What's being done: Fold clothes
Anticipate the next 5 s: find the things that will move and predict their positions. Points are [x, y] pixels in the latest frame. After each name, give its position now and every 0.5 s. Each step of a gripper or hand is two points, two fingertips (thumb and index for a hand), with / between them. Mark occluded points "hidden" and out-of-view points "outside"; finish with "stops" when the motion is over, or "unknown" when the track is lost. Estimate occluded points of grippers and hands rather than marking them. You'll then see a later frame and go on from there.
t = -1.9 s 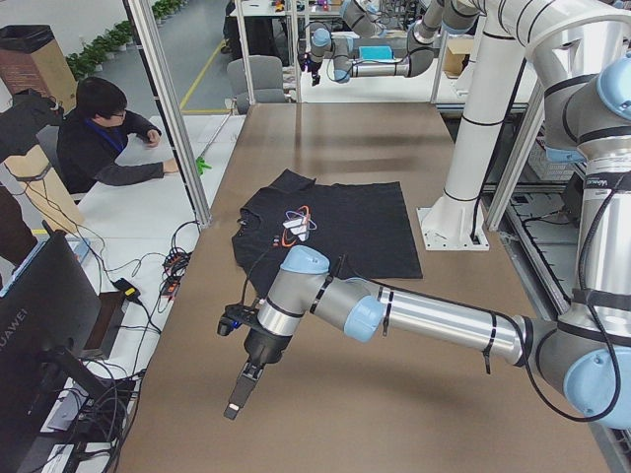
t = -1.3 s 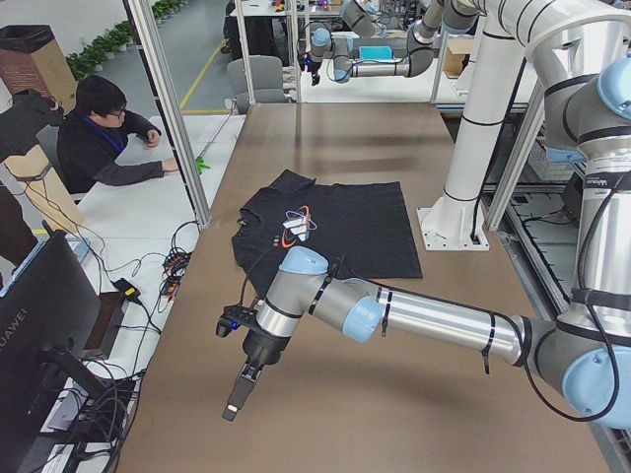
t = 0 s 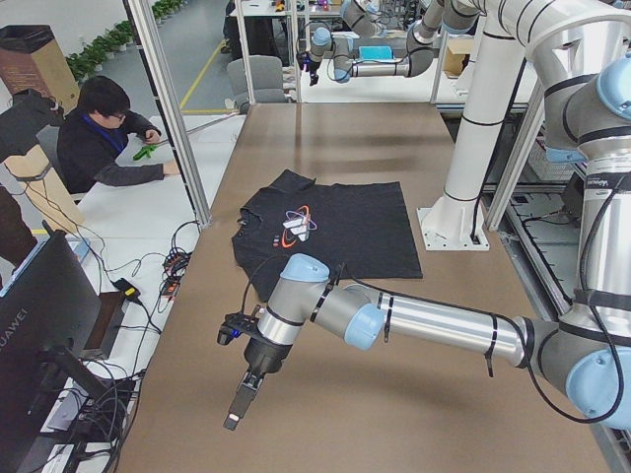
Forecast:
left gripper: [228, 429]/[232, 425] [229, 423]/[233, 418] [231, 413]/[235, 408] [237, 371]/[241, 367] [241, 336]/[245, 333] [237, 321]/[241, 317] [234, 306]/[238, 302] [233, 298]/[237, 294] [233, 294]/[237, 290] stops
right gripper: [311, 86]/[317, 84] [310, 85]/[316, 84] [309, 86]/[315, 85] [303, 94]/[309, 92] [297, 105]/[302, 103] [291, 123]/[296, 121] [286, 141]/[289, 138] [285, 154]/[289, 152] [288, 164]/[292, 162] [288, 171]/[293, 170] [287, 171]/[290, 170]

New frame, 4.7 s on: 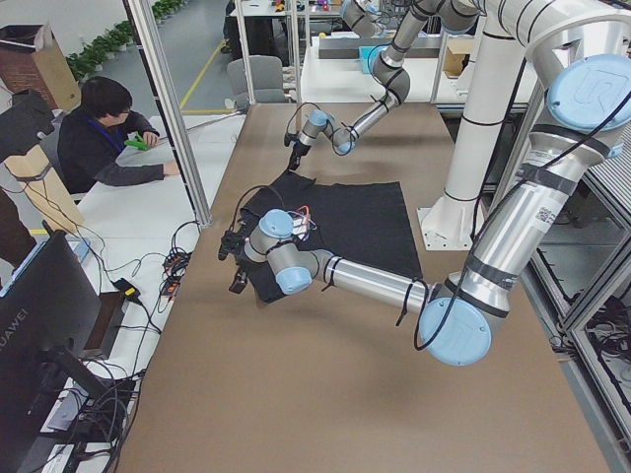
left gripper: [233, 293]/[237, 289] [233, 293]/[237, 289] [233, 293]/[237, 289] [234, 296]/[238, 291] [235, 298]/[239, 293] [245, 301]/[248, 296] [255, 305]/[257, 298] [264, 308]/[266, 301] [267, 305]/[268, 299] [268, 301]/[269, 297] [270, 297]/[271, 295]
right gripper: [288, 172]/[292, 171] [287, 170]/[289, 170] [284, 172]/[287, 172] [280, 180]/[283, 180] [276, 189]/[279, 189] stops
hand on the left: [146, 141]/[153, 146] [144, 142]/[150, 146] [137, 140]/[143, 142] [124, 130]/[129, 129] [112, 121]/[114, 116] [111, 122]/[115, 117] [111, 123]/[115, 118] [111, 124]/[115, 118] [121, 123]/[125, 117] [132, 122]/[136, 116] [142, 120]/[147, 114]
hand on the right: [176, 162]/[184, 167] [170, 150]/[178, 153] [162, 142]/[170, 145] [151, 142]/[158, 145] [140, 142]/[147, 145] stops

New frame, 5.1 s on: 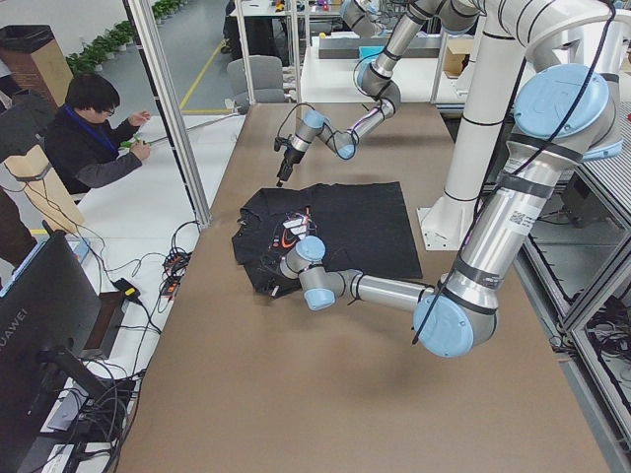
left gripper: [270, 297]/[271, 295] [273, 263]/[274, 261] [276, 232]/[277, 230] [274, 230]/[276, 227] [275, 229]/[277, 225] [283, 236]/[284, 231] [310, 242]/[311, 237] [343, 248]/[343, 243] [358, 253]/[358, 247] [364, 257]/[364, 251] [364, 259]/[364, 253]
right gripper: [277, 186]/[281, 185] [278, 186]/[282, 185] [279, 186]/[282, 185] [280, 186]/[283, 185] [282, 184]/[285, 183] [289, 181]/[292, 180] [315, 171]/[318, 170] [346, 160]/[349, 159] [369, 165]/[372, 164] [389, 178]/[393, 176] [392, 181]/[396, 179]
hand on the left: [144, 120]/[149, 114] [138, 119]/[143, 113] [129, 116]/[134, 111] [98, 105]/[99, 100] [75, 97]/[72, 91] [76, 100]/[72, 95] [78, 101]/[74, 96] [80, 102]/[76, 96] outside outside outside

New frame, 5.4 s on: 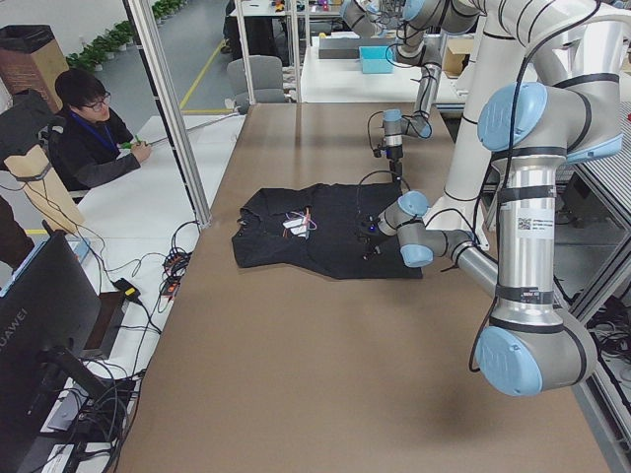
black printed T-shirt: [328, 230] [328, 230] [328, 230] [328, 230] [328, 230] [328, 230] [328, 230] [328, 229] [328, 226] [328, 224] [337, 220]
left gripper: [365, 260]/[365, 254] [372, 260]/[372, 254] [379, 260]/[379, 254] [389, 262]/[388, 256] [406, 273]/[404, 268] [420, 282]/[416, 277] [422, 285]/[417, 279] [420, 277]/[417, 273] [418, 261]/[415, 258] [415, 245]/[413, 243] [414, 230]/[412, 228]
right gripper: [395, 184]/[399, 182] [394, 182]/[398, 181] [393, 179]/[397, 179] [392, 177]/[395, 177] [391, 176]/[394, 176] [390, 175]/[393, 175] [390, 175]/[393, 175] [390, 173]/[393, 173] [389, 168]/[392, 168] [389, 162]/[392, 162] [393, 150]/[396, 150]
hand on the left: outside outside outside outside outside outside [136, 133]/[143, 133] [155, 125]/[164, 122] [158, 129]/[166, 128] [161, 133]/[168, 133] [162, 135]/[168, 135]

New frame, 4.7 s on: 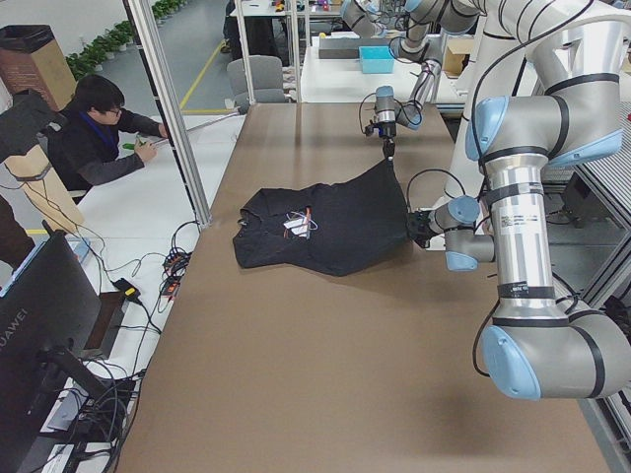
black printed T-shirt: [328, 223] [343, 218] [356, 214] [349, 218] [336, 223] [330, 222] [325, 221] [321, 221] stops
left gripper: [414, 238]/[412, 236] [414, 223]/[413, 221] [413, 209]/[412, 207] [400, 213]/[399, 211] [379, 218]/[378, 216] [354, 230]/[353, 228] [329, 243]/[328, 241] [311, 253]/[311, 251] [300, 259]/[300, 257] stops
right gripper: [388, 160]/[391, 160] [396, 143]/[399, 143] [401, 129]/[404, 129] [383, 140]/[386, 140] [358, 141]/[361, 141] [343, 147]/[346, 147] [329, 153]/[332, 153] [315, 158]/[318, 159] [305, 163]/[308, 164] [300, 163]/[303, 164] [296, 163]/[299, 164]
hand on the left: [163, 135]/[169, 135] [162, 135]/[168, 136] [160, 135]/[166, 136] [157, 137]/[163, 139] [154, 139]/[160, 143] stops

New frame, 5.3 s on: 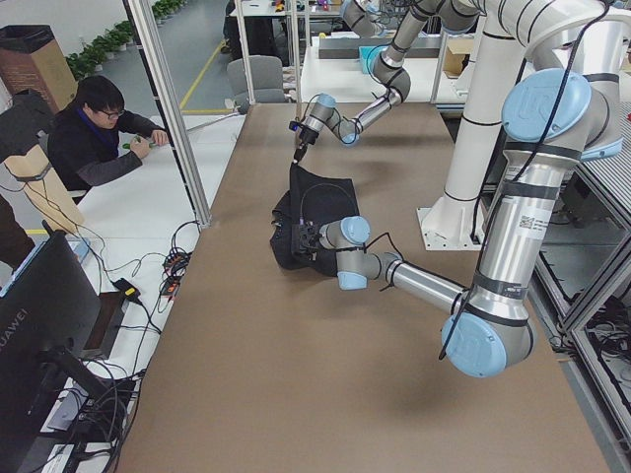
black printed T-shirt: [317, 222] [317, 224] [317, 227] [317, 229] [317, 230] [318, 230] [318, 230] [318, 230] [334, 229] [342, 229] [348, 230]
left gripper: [298, 256]/[298, 250] [299, 254]/[299, 248] [300, 252]/[300, 246] [301, 249]/[301, 244] [301, 252]/[301, 246] [302, 253]/[302, 247] [302, 253]/[302, 247] [302, 253]/[302, 247] [300, 253]/[300, 247] [306, 256]/[306, 250] [314, 259]/[314, 253]
right gripper: [293, 164]/[296, 165] [309, 168]/[312, 169] [325, 173]/[329, 173] [341, 178]/[345, 177] [346, 181]/[350, 180] [349, 181]/[353, 180] [353, 179]/[356, 179] [356, 178]/[359, 178] [383, 174]/[386, 174] [385, 173]/[388, 173] [377, 174]/[380, 173]

